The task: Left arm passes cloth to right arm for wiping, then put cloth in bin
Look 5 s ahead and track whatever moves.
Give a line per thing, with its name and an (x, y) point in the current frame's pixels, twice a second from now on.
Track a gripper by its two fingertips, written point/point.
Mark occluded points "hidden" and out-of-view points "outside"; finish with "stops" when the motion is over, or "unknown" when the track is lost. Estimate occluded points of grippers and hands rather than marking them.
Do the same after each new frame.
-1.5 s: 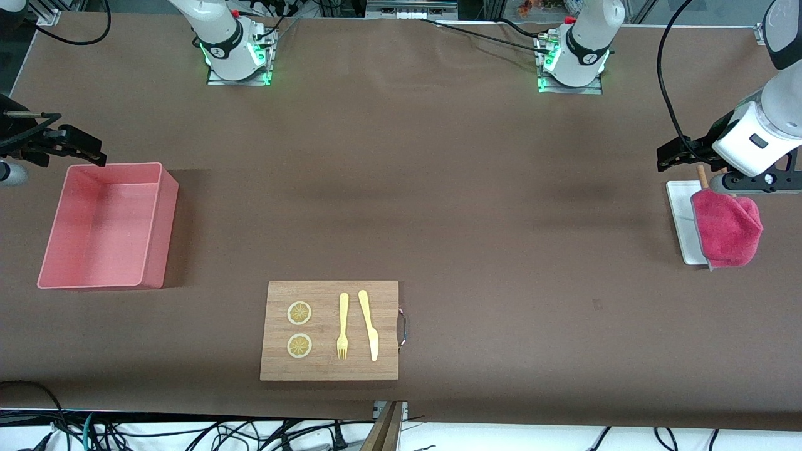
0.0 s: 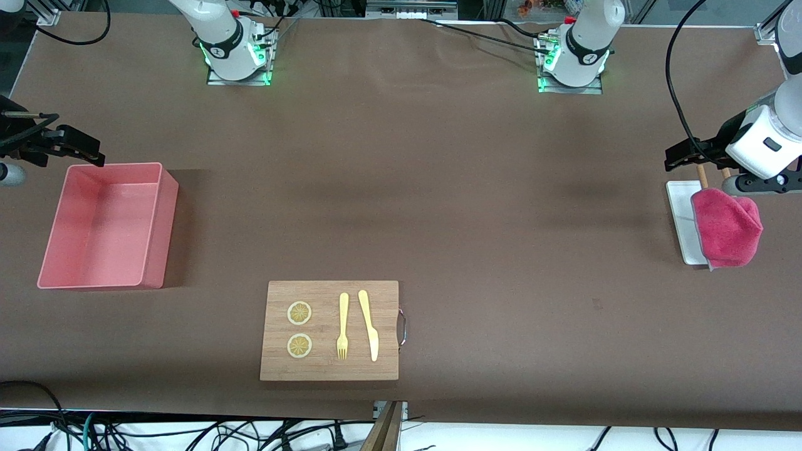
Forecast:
pink cloth: (727, 227) (727, 227) (727, 227) (727, 227) (727, 227) (727, 227) (731, 234) (680, 233) (564, 212) (461, 196) (405, 194)
robot's left gripper: (668, 166)/(716, 164) (677, 174)/(725, 171) (731, 215)/(775, 216) (736, 225)/(776, 226) (742, 223)/(765, 225) (750, 223)/(756, 224) (762, 228)/(764, 228) (705, 222)/(706, 223) (580, 202)/(582, 202) (461, 185)/(462, 185) (421, 186)/(422, 185)
robot's right gripper: (48, 162)/(100, 162) (48, 162)/(100, 162) (47, 162)/(99, 162) (47, 162)/(99, 162) (47, 162)/(99, 162) (47, 163)/(99, 163) (48, 165)/(100, 165) (52, 170)/(104, 170) (73, 182)/(120, 182) (105, 184)/(147, 190) (173, 190)/(207, 206)

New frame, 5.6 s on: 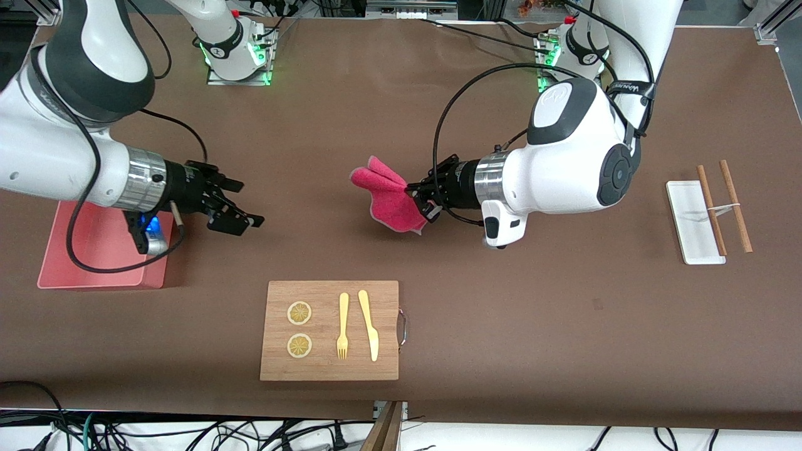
pink cloth: (390, 198) (390, 198) (390, 198) (391, 198) (394, 197) (396, 197) (386, 198) (358, 201) (350, 202) (346, 204) (345, 208)
robot's left gripper: (407, 190)/(408, 188) (407, 191)/(408, 189) (407, 191)/(408, 190) (407, 191)/(408, 190) (407, 191)/(408, 190) (407, 191)/(408, 190) (406, 196)/(411, 186) (434, 227)/(452, 190) (512, 225)/(536, 191) (579, 164)/(615, 143) (633, 164)/(680, 158)
robot's right gripper: (242, 189)/(261, 221) (313, 186)/(326, 225) (336, 178)/(348, 217) (352, 164)/(365, 202) (366, 165)/(374, 190) (372, 177)/(372, 178) (372, 178)/(372, 179) (369, 179)/(369, 179) (346, 176)/(346, 177) (356, 175)/(356, 175) (325, 198)/(325, 199)

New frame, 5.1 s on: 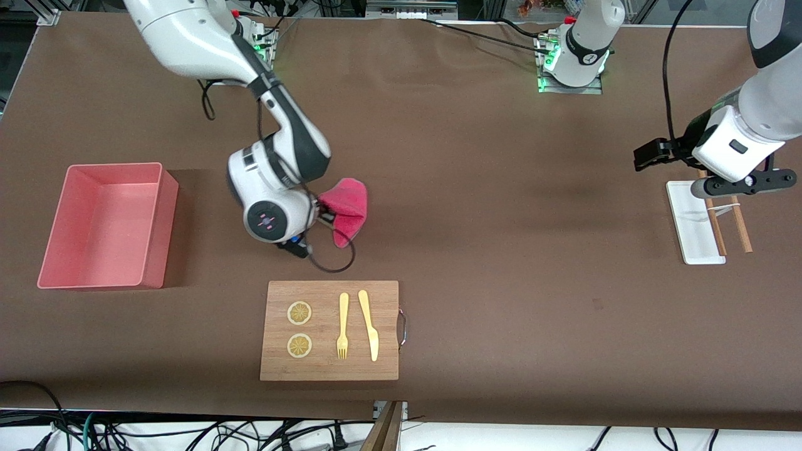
pink cloth: (345, 208) (302, 220) (274, 228) (274, 230) (303, 231) (347, 231) (378, 228) (376, 226) (342, 228) (282, 242) (261, 240)
robot's left gripper: (638, 165)/(686, 161) (649, 167)/(699, 171) (654, 164)/(705, 169) (656, 163)/(707, 168) (661, 167)/(712, 172) (663, 174)/(714, 179) stops
robot's right gripper: (317, 203)/(317, 203) (258, 221)/(258, 222) (211, 226)/(212, 226) (241, 225)/(242, 225) (297, 225)/(298, 225) (349, 221)/(349, 222) (384, 213)/(385, 214) (361, 223)/(362, 223) (292, 234)/(293, 234) (234, 237)/(235, 237) (217, 233)/(218, 234)

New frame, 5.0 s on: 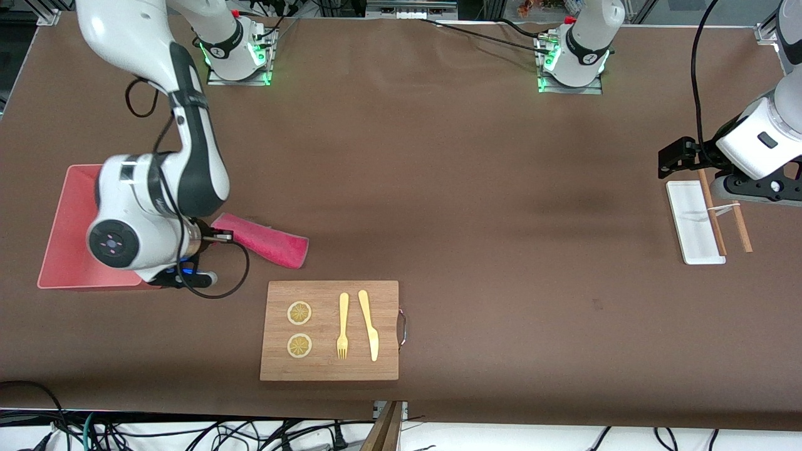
pink cloth: (263, 241) (198, 227) (133, 206) (107, 206) (104, 213) (112, 225) (125, 237) (127, 237) stops
robot's right gripper: (217, 234)/(218, 234) (161, 203)/(162, 203) (83, 181)/(84, 181) (36, 175)/(37, 175) (50, 193)/(51, 192) (76, 209)/(77, 208) (100, 223)/(101, 223) (108, 226)/(109, 226) (89, 228)/(109, 225) (56, 219)/(98, 212) (77, 192)/(124, 189)

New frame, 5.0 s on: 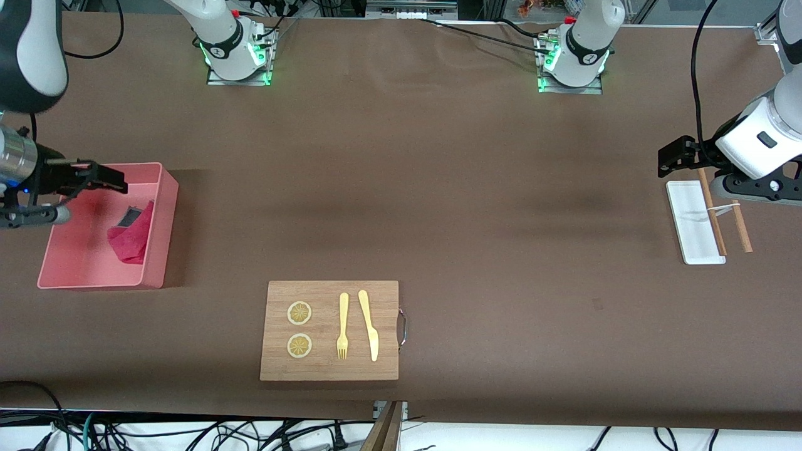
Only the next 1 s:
robot's right gripper: (77, 193)/(123, 190) (52, 161)/(105, 155) (45, 146)/(99, 145)

